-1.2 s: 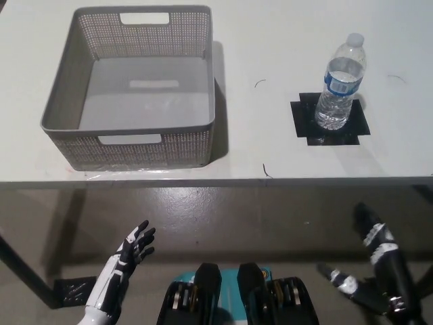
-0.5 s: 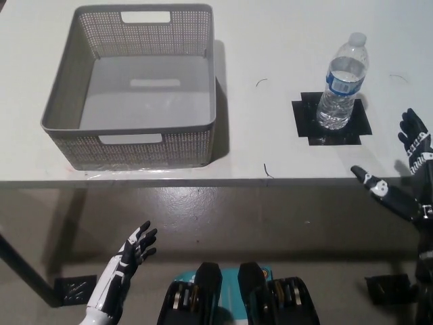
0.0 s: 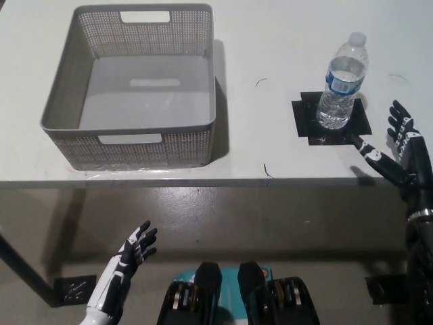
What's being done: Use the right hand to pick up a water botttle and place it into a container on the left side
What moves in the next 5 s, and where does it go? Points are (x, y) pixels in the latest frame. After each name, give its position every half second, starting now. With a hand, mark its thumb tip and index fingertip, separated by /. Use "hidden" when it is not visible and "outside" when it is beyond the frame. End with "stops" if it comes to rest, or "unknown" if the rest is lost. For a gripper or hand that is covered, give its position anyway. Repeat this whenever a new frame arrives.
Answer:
clear water bottle with blue label: (343, 84) (343, 84) (335, 77) (328, 55) (313, 17) (247, 0) (160, 8) (160, 45) (150, 71) stops
left robot hand: (155, 238)/(150, 221) (156, 238)/(150, 221) (156, 237)/(150, 221) (159, 237)/(152, 221) (160, 235)/(154, 219) (161, 236)/(155, 220) (162, 236)/(156, 220) (164, 234)/(159, 219) stops
right robot hand: (348, 135)/(394, 101) (333, 121)/(372, 90) (313, 101)/(350, 77) (313, 58)/(350, 50) (303, 14)/(341, 14) (237, 0)/(276, 0) (148, 8)/(189, 4) (146, 43)/(184, 21) (144, 53)/(178, 19) (172, 33)/(208, 9) (264, 126)/(305, 82)

